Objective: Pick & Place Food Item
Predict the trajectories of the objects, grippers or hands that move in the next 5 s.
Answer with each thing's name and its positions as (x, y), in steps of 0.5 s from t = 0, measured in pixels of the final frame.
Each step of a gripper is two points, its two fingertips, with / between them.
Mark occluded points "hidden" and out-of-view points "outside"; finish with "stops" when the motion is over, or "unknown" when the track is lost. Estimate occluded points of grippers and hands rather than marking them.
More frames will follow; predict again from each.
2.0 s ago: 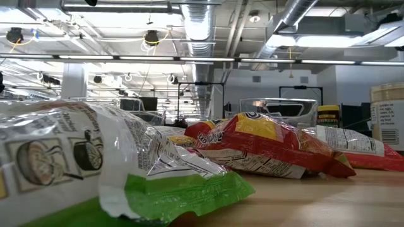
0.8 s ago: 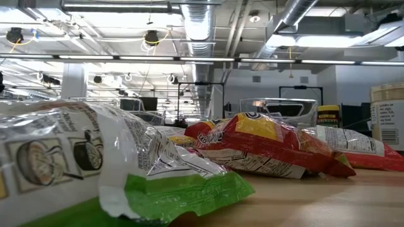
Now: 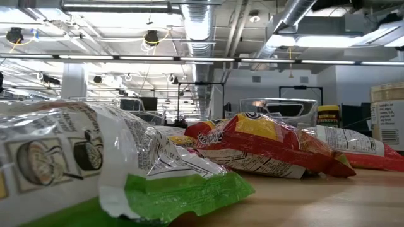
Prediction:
robot's left gripper: outside outside (148, 4)/(148, 4) (157, 20)/(157, 20) (159, 25)/(159, 25) stops
robot's right gripper: (312, 13)/(312, 13) (298, 48)/(298, 48) (308, 78)/(308, 78) (322, 85)/(322, 85) (324, 93)/(324, 93) (324, 94)/(326, 94) (315, 93)/(327, 96) (320, 105)/(332, 107) (321, 117)/(333, 118) (318, 120)/(331, 122) (320, 125)/(332, 126)

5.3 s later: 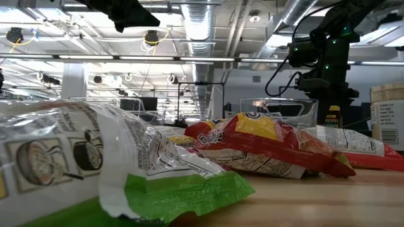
yellow-lidded jar: (328, 120) (329, 120) (330, 120) (332, 117) (322, 97) (296, 81) (280, 93) (270, 103) (268, 109) (267, 116) (266, 120)
robot's right gripper: (320, 124)/(332, 126) (321, 125)/(331, 126) (321, 125)/(331, 126) (322, 125)/(331, 126) (322, 98)/(331, 100) (279, 53)/(287, 59) (266, 78)/(274, 82) (259, 108)/(267, 111) (259, 118)/(266, 120) stops

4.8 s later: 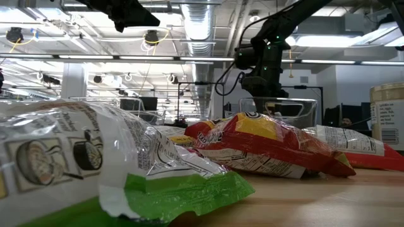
robot's left gripper: (159, 24)/(159, 24) (159, 24)/(159, 24) (159, 24)/(159, 24) (159, 24)/(159, 24) (159, 25)/(159, 25) (159, 25)/(159, 25) (159, 25)/(159, 25) (159, 25)/(159, 25) (159, 24)/(159, 24) (163, 21)/(163, 21) (165, 38)/(165, 38)
robot's right gripper: (259, 119)/(267, 121) (259, 119)/(267, 121) (259, 119)/(268, 121) (261, 115)/(269, 117) (255, 89)/(263, 94) (267, 52)/(274, 60) (293, 37)/(298, 49) (293, 32)/(296, 45) (285, 14)/(284, 31) (281, 9)/(278, 26) (273, 35)/(271, 49)

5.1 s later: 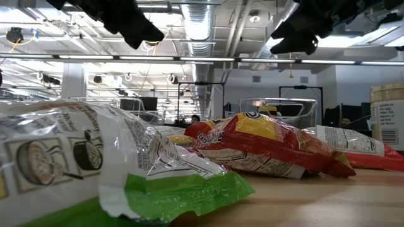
yellow ramen packet: (162, 139) (162, 139) (162, 139) (162, 139) (162, 139) (162, 139) (162, 137) (161, 131) (169, 60) (162, 44) (150, 45)
robot's left gripper: (161, 38)/(161, 38) (154, 75)/(154, 75) (145, 90)/(139, 91) (143, 110)/(127, 117) (140, 130)/(126, 139) (138, 131)/(130, 137) (135, 133)/(133, 135) (137, 125)/(136, 125) (153, 34)/(153, 34) (147, 1)/(147, 1) (141, 30)/(141, 30)
robot's right gripper: (271, 36)/(270, 50) (273, 29)/(271, 44) stops

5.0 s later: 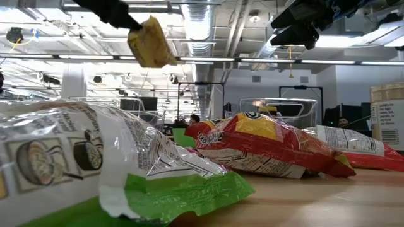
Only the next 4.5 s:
yellow ramen packet: (150, 45) (144, 71) (137, 98) (136, 111) (138, 114) (138, 118) (136, 122) stops
robot's left gripper: (141, 30)/(141, 30) (135, 64)/(135, 64) (133, 86)/(133, 86) (136, 98)/(136, 98) (137, 99)/(137, 99) (134, 103)/(134, 103) (135, 104)/(136, 106) (126, 111)/(127, 113) (132, 109)/(133, 110) (154, 59)/(155, 56)

